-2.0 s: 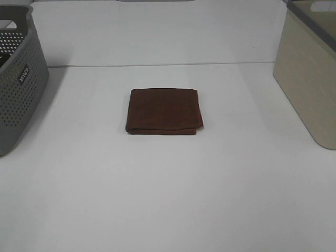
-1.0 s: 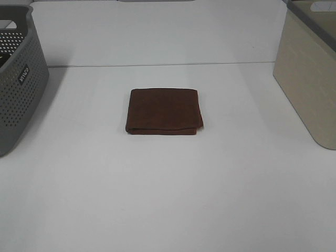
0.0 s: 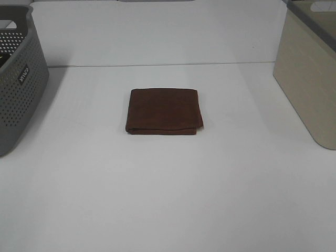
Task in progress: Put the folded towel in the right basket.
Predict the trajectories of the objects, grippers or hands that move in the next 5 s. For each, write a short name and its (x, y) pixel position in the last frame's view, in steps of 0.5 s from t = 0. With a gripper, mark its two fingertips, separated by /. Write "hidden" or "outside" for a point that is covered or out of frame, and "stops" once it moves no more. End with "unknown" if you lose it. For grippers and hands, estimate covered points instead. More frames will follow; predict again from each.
black robot gripper: outside outside outside outside outside outside (273, 15)/(303, 21) (223, 40)/(251, 47) (203, 74)/(229, 83) (185, 102)/(209, 112) (180, 107)/(196, 109)

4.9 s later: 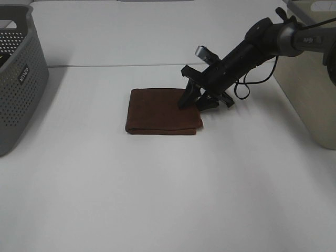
folded brown towel: (164, 111) (168, 108) (207, 54) (270, 18) (318, 16) (330, 25) hidden hidden hidden hidden hidden
black robot gripper: (180, 108)/(196, 111) (185, 101)/(190, 101) (218, 37)/(222, 37) outside outside outside outside outside outside outside outside

